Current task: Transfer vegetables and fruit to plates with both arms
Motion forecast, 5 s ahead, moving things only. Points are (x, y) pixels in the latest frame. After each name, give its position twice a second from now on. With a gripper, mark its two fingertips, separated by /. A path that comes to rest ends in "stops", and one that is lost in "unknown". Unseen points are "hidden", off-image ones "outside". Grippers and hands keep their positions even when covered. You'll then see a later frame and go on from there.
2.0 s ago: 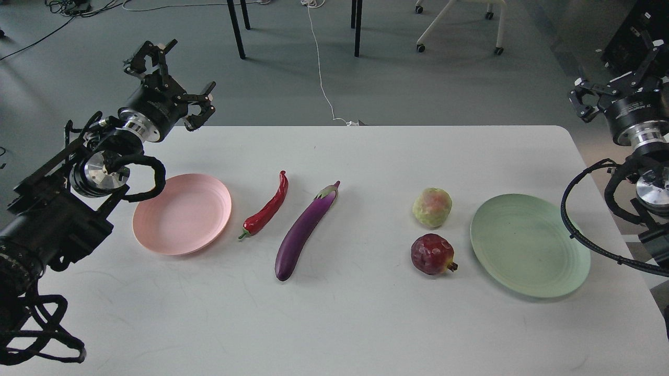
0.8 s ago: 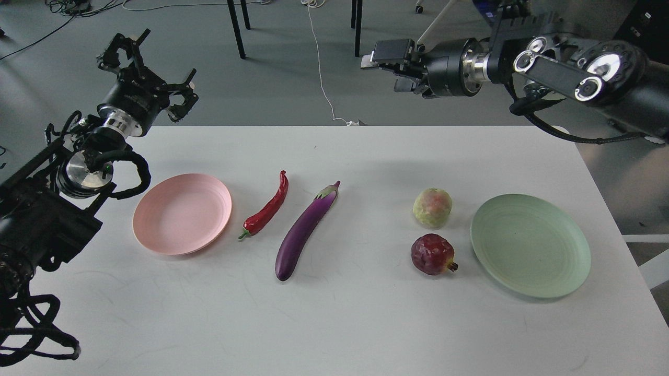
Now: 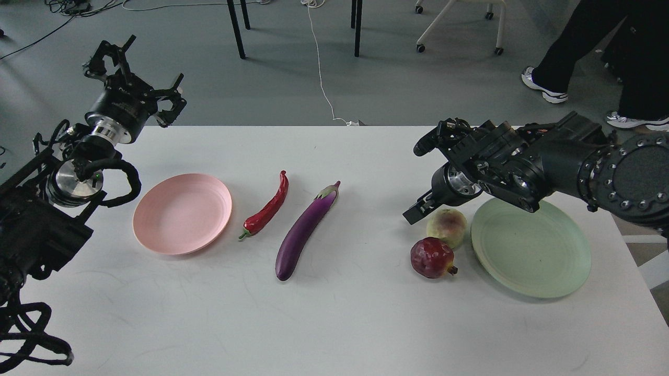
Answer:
yellow-green peach: (446, 228) (447, 230) (452, 228) (515, 202) (527, 220) (521, 214) stops
dark red pomegranate: (433, 258) (432, 257) (432, 257) (432, 257) (432, 257) (432, 257) (432, 257) (444, 258) (495, 228) (542, 250) (541, 252)
robot's left gripper: (130, 41)/(177, 73) (121, 37)/(168, 70) (120, 37)/(167, 70) (116, 36)/(164, 70) (119, 38)/(166, 71) (119, 38)/(166, 72) (118, 38)/(165, 71) (103, 34)/(151, 68) (101, 33)/(150, 68) (106, 33)/(154, 68) (96, 31)/(145, 66)
robot's right gripper: (409, 218)/(436, 197) (425, 225)/(451, 204) (435, 227)/(449, 217) (489, 196)/(505, 187) (508, 221)/(541, 203) (461, 203)/(493, 188) (414, 248)/(441, 231) (432, 266)/(442, 256) (480, 231)/(492, 221) (525, 260)/(550, 240) (491, 202)/(523, 188)

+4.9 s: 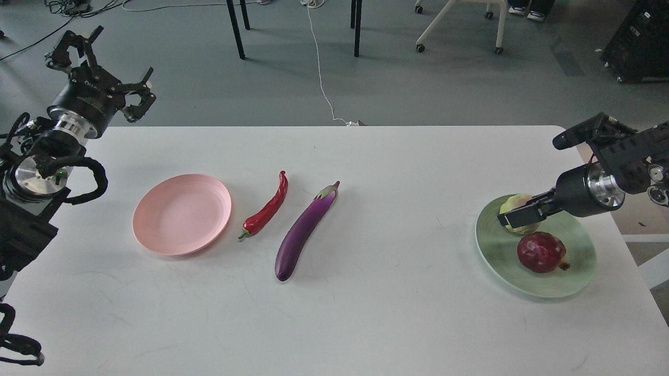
purple eggplant: (303, 230) (303, 230) (303, 230) (303, 230) (303, 230) (303, 231) (294, 224) (215, 209) (186, 210) (183, 211) (181, 212)
robot's left gripper: (99, 32)/(148, 67) (156, 41)/(184, 85) (293, 104)/(275, 131) (328, 194)/(305, 181) (324, 232)/(303, 212) (323, 230)/(311, 220) (310, 217)/(307, 215) (222, 195)/(217, 192) (204, 204)/(183, 194) (225, 182)/(197, 171) (274, 207)/(251, 192)
robot's right gripper: (505, 232)/(537, 213) (453, 95)/(482, 105) (544, 38)/(521, 80) (623, 53)/(571, 87) (652, 42)/(596, 77) (652, 42)/(595, 76) (653, 42)/(596, 76) (655, 41)/(597, 75) (663, 40)/(605, 76) (661, 42)/(603, 77) (668, 41)/(610, 76)

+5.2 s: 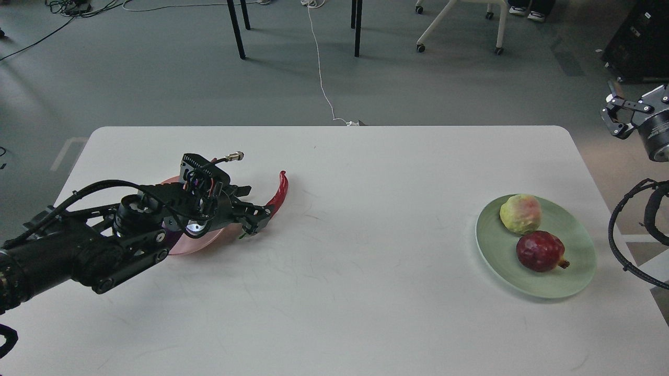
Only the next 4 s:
red chili pepper: (268, 209) (267, 200) (241, 191) (196, 213) (200, 222) stops
robot's left gripper: (271, 211)/(253, 199) (277, 215)/(274, 213) (229, 192)/(225, 189) (203, 224)/(182, 211) (214, 160)/(184, 161) (156, 45)/(165, 88) (110, 31)/(153, 69) (125, 35)/(171, 67) unknown
robot's right gripper: outside/(610, 76) outside/(614, 76) (665, 42)/(607, 77) (662, 37)/(604, 73) outside/(610, 65) outside/(619, 49) (648, 27)/(585, 55) (638, 36)/(579, 65) unknown

